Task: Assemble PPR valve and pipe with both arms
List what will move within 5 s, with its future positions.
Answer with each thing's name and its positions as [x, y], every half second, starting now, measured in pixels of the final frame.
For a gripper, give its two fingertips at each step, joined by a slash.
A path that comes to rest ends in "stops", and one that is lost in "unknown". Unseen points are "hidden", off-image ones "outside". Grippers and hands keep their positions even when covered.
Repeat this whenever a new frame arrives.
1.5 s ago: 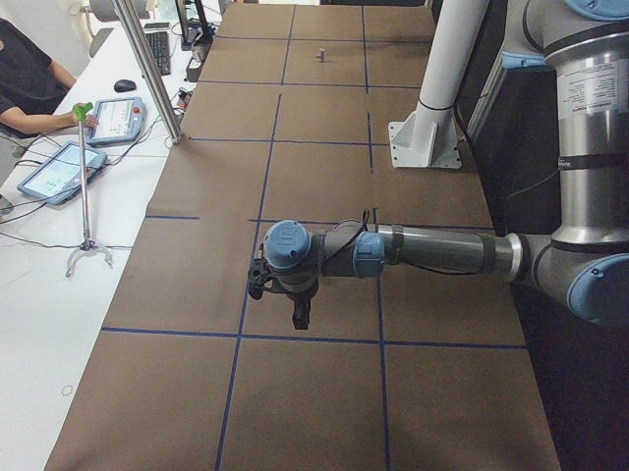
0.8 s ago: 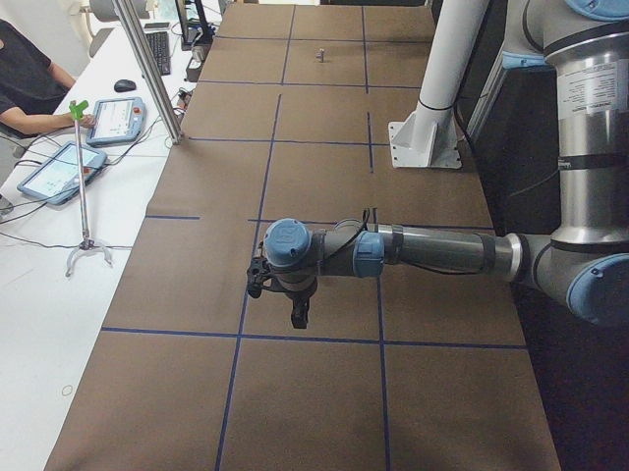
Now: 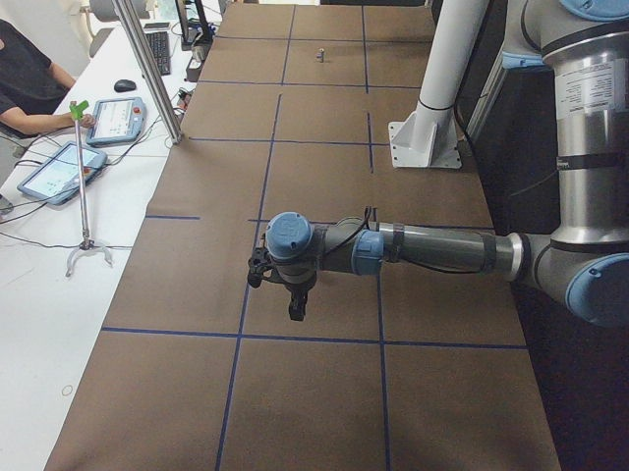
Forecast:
brass and white PPR valve: hidden hidden hidden [305, 259] [305, 259] [299, 248] [294, 237] [293, 217] [301, 180] [309, 143] [313, 131]
robot's left gripper: [302, 314]/[308, 280] [296, 285]/[302, 255] [303, 258]/[305, 231] [303, 261]/[304, 236] [302, 260]/[303, 236] [302, 257]/[304, 242] [297, 241]/[298, 232] [289, 196]/[290, 187] [311, 148]/[310, 141] [315, 129]/[314, 124] [313, 127]/[312, 122]

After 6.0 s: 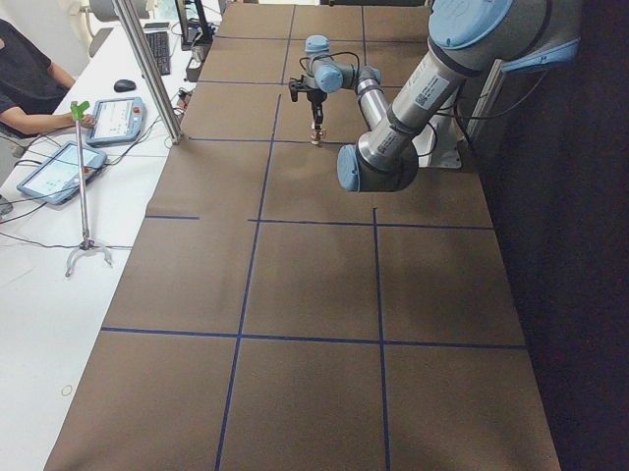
small metal pipe fitting: hidden hidden hidden hidden hidden hidden hidden hidden hidden [312, 57] [313, 73]
robot's left gripper: [318, 130]/[317, 124] [319, 130]/[317, 124] [320, 125]/[318, 114] [325, 114]/[323, 100] [326, 115]/[324, 100] [325, 116]/[324, 101] [325, 117]/[323, 103] [325, 118]/[323, 103] [324, 118]/[322, 103] [323, 118]/[321, 103] [325, 133]/[324, 118]
robot's right gripper: [333, 8]/[329, 2] [333, 8]/[329, 2] [332, 8]/[328, 2] [325, 23]/[325, 17] [324, 43]/[322, 35] [323, 56]/[321, 48] [325, 60]/[323, 51] [325, 60]/[323, 55] [324, 59]/[323, 56] [313, 67]/[313, 65] [310, 89]/[312, 87]

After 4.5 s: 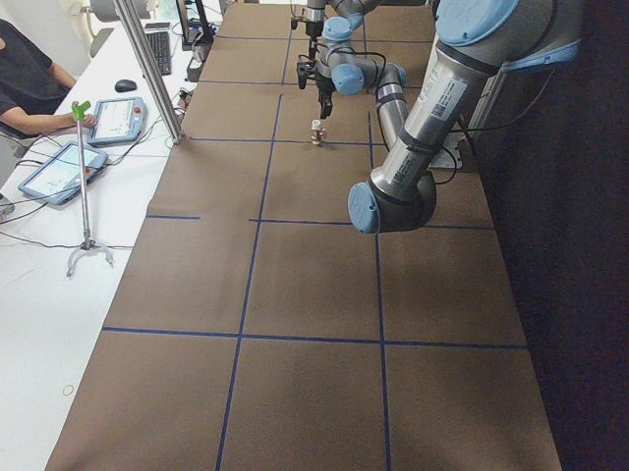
small metal pipe fitting: [312, 57] [313, 73] [315, 89] [316, 101] [316, 107] [316, 113] [316, 117] [316, 118] [316, 118] [316, 119] hidden
robot's left gripper: [323, 118]/[321, 103] [325, 133]/[324, 118] [327, 155]/[328, 140] [329, 162]/[329, 146] [329, 161]/[329, 145] [329, 161]/[329, 146] [329, 161]/[329, 146] [329, 161]/[329, 145] [329, 162]/[329, 146] [329, 162]/[329, 146] [328, 171]/[331, 155]
robot's right gripper: [313, 67]/[313, 65] [310, 89]/[312, 87] [317, 101]/[319, 99] [318, 112]/[320, 110] [317, 115]/[320, 112] [316, 118]/[318, 115] [316, 119]/[318, 116] [316, 120]/[318, 117] [314, 121]/[320, 114] [312, 96]/[320, 88] [304, 54]/[311, 47]

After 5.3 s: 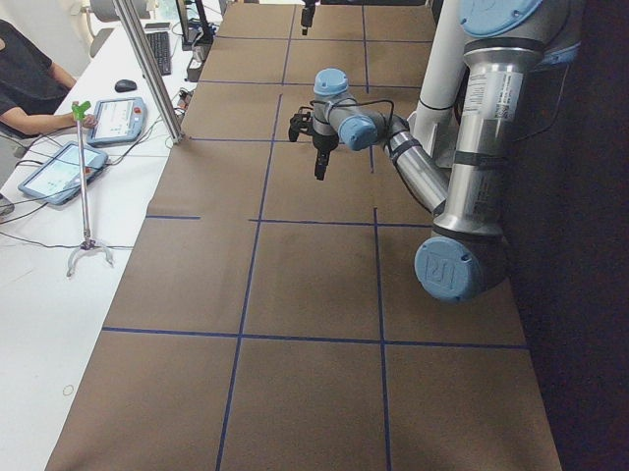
robot's left gripper: [317, 182]/[323, 165] [295, 220]/[306, 201] [285, 275]/[302, 249] [289, 325]/[304, 292] [296, 333]/[308, 299] [300, 332]/[308, 296] [300, 333]/[306, 297] [301, 331]/[307, 295] [307, 330]/[312, 295] [310, 334]/[315, 298] [312, 335]/[315, 299]
robot's right gripper: [306, 33]/[310, 26] [313, 9]/[312, 2] [317, 1]/outside [320, 3]/outside stops

